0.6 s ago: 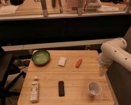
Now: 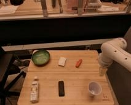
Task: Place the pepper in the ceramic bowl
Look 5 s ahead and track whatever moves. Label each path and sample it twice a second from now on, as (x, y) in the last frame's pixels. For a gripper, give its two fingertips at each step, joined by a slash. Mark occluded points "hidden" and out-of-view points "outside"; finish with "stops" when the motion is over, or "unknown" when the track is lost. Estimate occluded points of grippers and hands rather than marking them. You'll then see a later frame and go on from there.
robot's right gripper: (101, 75)/(97, 61) (101, 75)/(97, 61) (101, 75)/(97, 61) (100, 74)/(95, 60) (94, 71)/(90, 58) (91, 70)/(86, 57) (90, 69)/(85, 57) (89, 69)/(83, 57) (88, 69)/(82, 58) (87, 70)/(81, 60) (85, 71)/(79, 61)

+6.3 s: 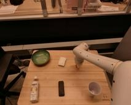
robot's right gripper: (79, 67)/(76, 62) (71, 63)/(70, 63) (69, 62)/(68, 62) (67, 64)/(64, 60) (68, 66)/(62, 58) (67, 66)/(63, 59) (68, 63)/(66, 61) (69, 63)/(67, 61) (68, 64)/(65, 60) (70, 64)/(67, 61) (69, 65)/(64, 59)

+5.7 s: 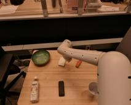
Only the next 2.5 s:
robot's right gripper: (71, 64)/(67, 59) (82, 64)/(74, 55) (84, 65)/(77, 56) (83, 67)/(75, 59) (81, 69)/(73, 61) (79, 67)/(75, 64)

